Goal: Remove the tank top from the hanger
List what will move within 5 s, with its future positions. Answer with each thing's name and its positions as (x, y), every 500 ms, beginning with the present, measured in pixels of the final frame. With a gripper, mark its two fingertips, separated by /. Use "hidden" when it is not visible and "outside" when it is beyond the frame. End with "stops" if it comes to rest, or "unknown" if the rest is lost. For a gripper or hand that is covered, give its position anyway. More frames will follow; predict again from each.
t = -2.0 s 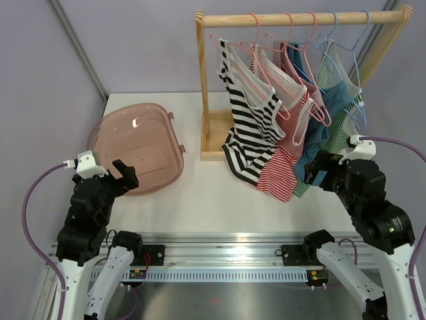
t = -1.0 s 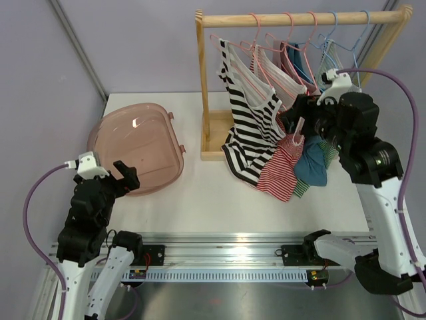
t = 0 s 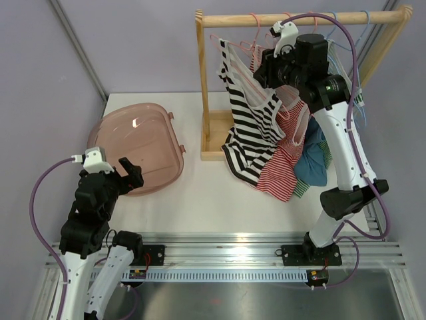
black and white striped tank top: (252, 123) (252, 120) (256, 117) (268, 145) (275, 178) (275, 188) (268, 187) (250, 179) (255, 196) (243, 209) (232, 216)
pink hanger: (252, 68) (258, 68) (269, 70) (283, 117) (295, 147) (296, 154) (291, 160) (277, 168) (276, 152) (289, 96) (290, 105)
robot's left gripper: (114, 174)/(139, 166) (115, 174)/(140, 167) (119, 162)/(144, 157) (162, 118)/(187, 126) (219, 106)/(250, 128) (224, 104)/(256, 125) (246, 120)/(248, 121) (201, 110)/(201, 110) (212, 145)/(212, 145) (214, 183)/(214, 183) (183, 171)/(205, 175)
robot's right gripper: (254, 76)/(262, 73) (258, 75)/(258, 75) (270, 67)/(270, 67) (293, 128)/(293, 128) (310, 165)/(310, 165) (307, 168)/(307, 168) (304, 169)/(304, 169) (288, 187)/(288, 186) (290, 179)/(290, 179) (291, 125)/(291, 125) (293, 117)/(293, 117)

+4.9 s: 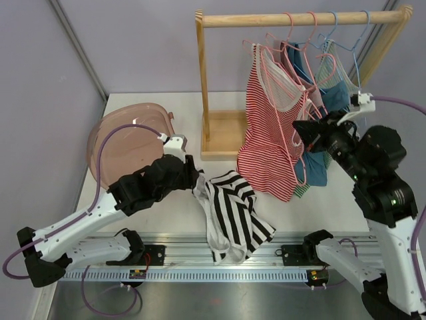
black and white striped tank top: (232, 216) (233, 218) (233, 218) (233, 218) (233, 218) (234, 219) (222, 209) (172, 148) (148, 151) (144, 158) (144, 157)
pink hanger: (292, 109) (282, 75) (263, 64) (262, 67) stops
robot's left gripper: (187, 172)/(198, 173) (188, 179)/(211, 188) (188, 186)/(212, 195) (201, 188)/(224, 199) (221, 199)/(241, 212) (234, 210)/(244, 217) (232, 199)/(232, 199) (178, 130)/(178, 130) (121, 124)/(139, 117) (140, 133)/(165, 129) (167, 173)/(190, 178)
robot's right gripper: (295, 121)/(295, 121) (281, 83)/(282, 83) (263, 74)/(263, 74) (255, 81)/(282, 79) (281, 150)/(304, 140) (283, 187)/(297, 168) (290, 193)/(304, 172) (297, 173)/(316, 162) (291, 153)/(314, 150) (294, 123)/(323, 124) (301, 90)/(318, 88)

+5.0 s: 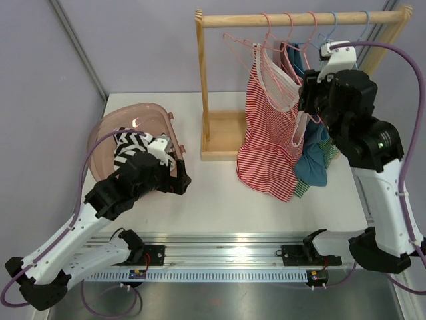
red and white striped tank top: (273, 131) (273, 131) (270, 131) (267, 131) (275, 129) (284, 138) (308, 172) (294, 181) (281, 179) (256, 176) (247, 193)
pink hanger: (284, 71) (284, 71) (279, 70) (275, 69) (291, 73) (308, 97) (344, 141) (307, 152) (290, 155) (264, 154) (241, 144)
robot's left gripper: (167, 173)/(190, 178) (163, 175)/(186, 181) (164, 176)/(187, 181) (163, 176)/(186, 182) (163, 176)/(186, 181) (169, 173)/(191, 179) (211, 128)/(237, 147) (236, 125)/(264, 146) (228, 132)/(229, 132) (179, 122)/(179, 122) (186, 143)/(186, 143)
robot's right gripper: (301, 90)/(318, 88) (287, 72)/(301, 68) (278, 76)/(280, 76) (279, 74)/(279, 74) (296, 75)/(296, 75) (312, 95)/(312, 95) (359, 153)/(359, 153) (314, 157)/(314, 157) (300, 158)/(300, 158) (282, 159)/(282, 159) (264, 162)/(264, 162)

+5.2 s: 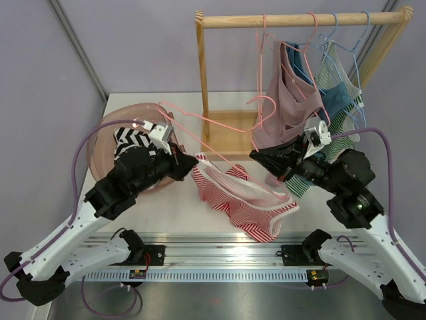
red and white striped tank top: (244, 199) (236, 211) (234, 214) (234, 214) (234, 214) (234, 214) (234, 214) (238, 215) (244, 216) (220, 198) (161, 137)
pink hanger: (233, 140) (243, 108) (263, 95) (266, 84) (256, 67) (245, 64) (244, 68) stops
robot's left gripper: (198, 159)/(198, 159) (195, 179)/(195, 179) (177, 170)/(202, 175) (167, 175)/(192, 184) (163, 182)/(187, 191) (161, 181)/(185, 189) (196, 184)/(218, 196) (218, 199)/(236, 211) (236, 209)/(237, 209) (223, 187)/(223, 187) (156, 126)/(156, 125)
robot's right gripper: (251, 151)/(251, 151) (253, 121)/(253, 121) (282, 113)/(282, 113) (269, 91)/(269, 91) (257, 66)/(257, 66) (243, 70)/(256, 68) (275, 115)/(302, 105) (281, 179)/(297, 161) (284, 195)/(297, 176) (294, 204)/(307, 182) (297, 202)/(310, 181)

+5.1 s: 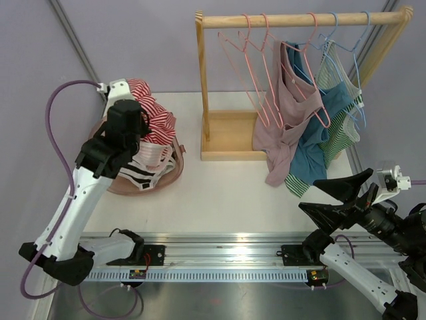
red and white striped tank top: (148, 123) (138, 138) (142, 151) stops
mauve tank top: (285, 115) (285, 115) (285, 115) (285, 115) (283, 115) (279, 117) (276, 117) (279, 114) (288, 133) (283, 171) (271, 181)
pink hanger: (303, 70) (303, 70) (303, 70) (303, 70) (300, 70) (290, 71) (285, 68) (292, 67) (307, 98) (296, 159) (276, 178)
robot's left gripper: (138, 120)/(138, 120) (121, 122)/(135, 116) (120, 125)/(144, 117) (138, 157)/(163, 157) (143, 164)/(167, 166) (144, 164)/(168, 167) (145, 165)/(169, 167) (145, 165)/(169, 167) (145, 163)/(169, 165) (156, 151)/(179, 157) (171, 159)/(194, 167)
robot's right gripper: (300, 201)/(313, 180) (298, 188)/(315, 173) (296, 134)/(326, 133) (293, 84)/(327, 82) (291, 74)/(314, 71) (291, 75)/(291, 75) (288, 69)/(289, 69) (296, 64)/(297, 64) (312, 91)/(313, 91) (302, 164)/(303, 164) (275, 184)/(275, 184)

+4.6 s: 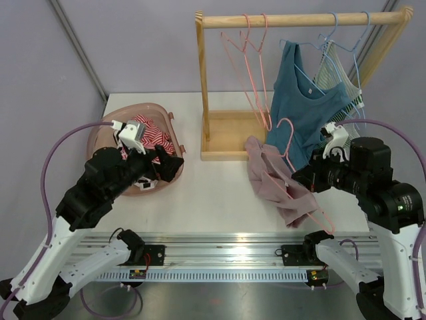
mauve tank top: (280, 183) (267, 180) (260, 180) (260, 180) (247, 183) (237, 194) (243, 200) (242, 202) (238, 202) (234, 201) (233, 201)
pink hanger: (290, 179) (271, 178) (262, 177) (262, 179) (256, 183) (252, 186) (262, 130) (297, 119) (314, 115) (307, 103) (294, 77)
robot's left gripper: (160, 152)/(183, 158) (177, 161)/(200, 170) (198, 159)/(222, 172) (207, 158)/(209, 159) (175, 150)/(175, 150) (177, 152)/(177, 152) (211, 185)/(211, 185) (207, 186)/(207, 186) (196, 184)/(196, 184) (169, 177)/(195, 179) (160, 179)/(186, 183)
robot's right gripper: (294, 175)/(294, 175) (272, 182)/(273, 182) (273, 181)/(273, 180) (274, 182)/(274, 182) (272, 188)/(273, 188) (271, 195)/(271, 195) (273, 150)/(274, 150) (306, 148)/(306, 148) (322, 138)/(323, 137) (305, 112)/(305, 112) (292, 76)/(293, 76)

